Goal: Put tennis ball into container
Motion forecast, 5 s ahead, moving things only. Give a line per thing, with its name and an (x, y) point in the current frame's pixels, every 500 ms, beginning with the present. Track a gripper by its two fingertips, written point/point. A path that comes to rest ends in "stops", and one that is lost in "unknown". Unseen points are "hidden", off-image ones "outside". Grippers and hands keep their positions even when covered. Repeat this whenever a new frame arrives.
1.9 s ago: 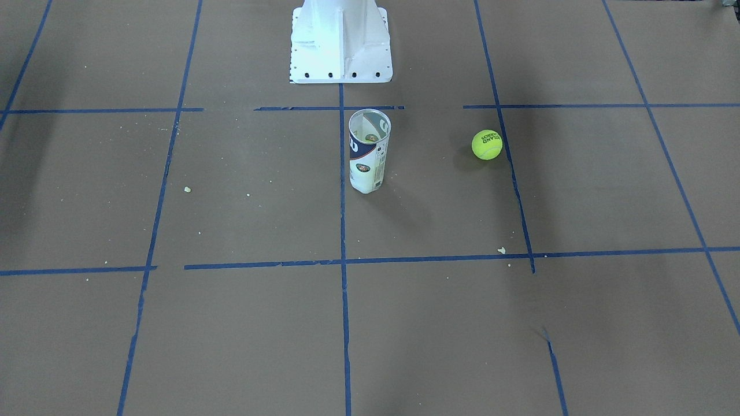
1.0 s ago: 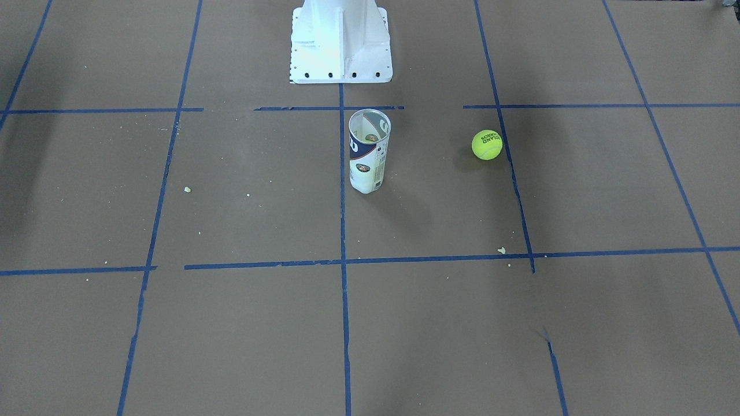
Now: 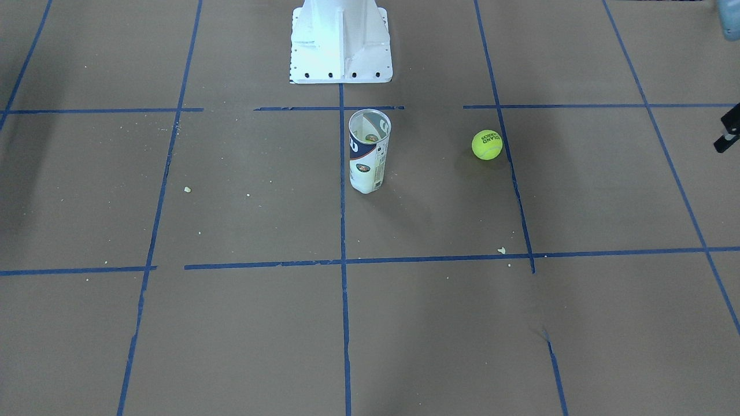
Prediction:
yellow-green tennis ball: (487, 144) (487, 144) (487, 144) (487, 144) (487, 144) (487, 144) (487, 144) (487, 144) (489, 141) (496, 134) (533, 111)
robot's left gripper: outside/(727, 151) (659, 151)/(614, 150) (560, 144)/(520, 146) (524, 143)/(488, 147) (513, 149)/(478, 153) (508, 149)/(474, 153) (505, 149)/(471, 153) (502, 149)/(469, 152) (496, 150)/(472, 153) (511, 141)/(485, 143) (545, 119)/(513, 122)

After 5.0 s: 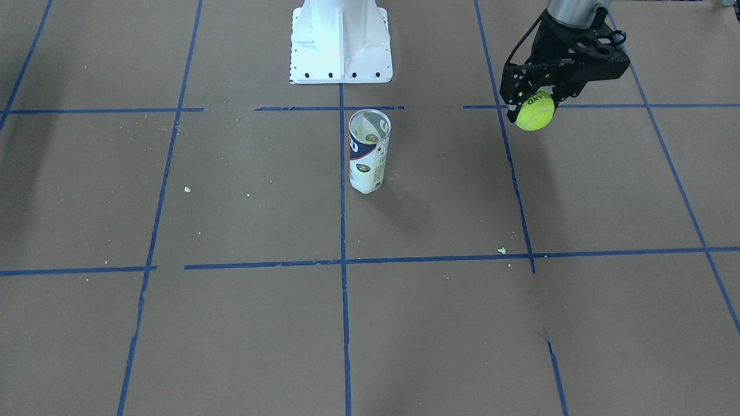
yellow-green tennis ball: (534, 111) (486, 113) (437, 115) (389, 118) (375, 116) (372, 121) (371, 128) (370, 134) stops
robot's left gripper: (546, 120)/(513, 123) (503, 102)/(468, 106) (426, 116)/(392, 123) (393, 118)/(360, 126) (387, 117)/(355, 125) (387, 120)/(355, 127) (394, 115)/(347, 125) (400, 113)/(353, 121) (504, 133)/(449, 133) (723, 178)/(658, 171) outside

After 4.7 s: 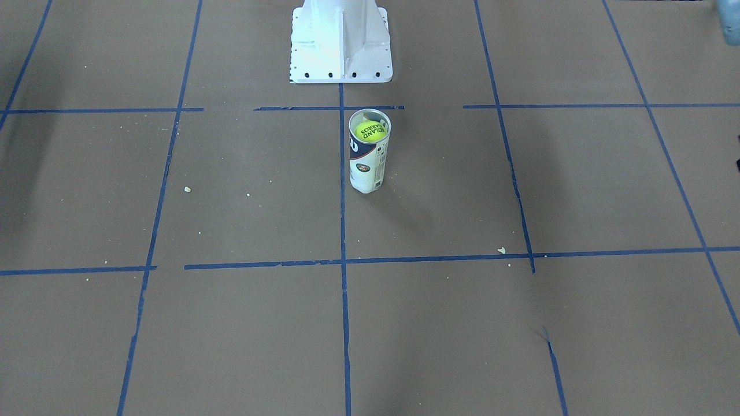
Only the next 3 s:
robot's left gripper: outside/(739, 171) outside outside outside outside outside outside

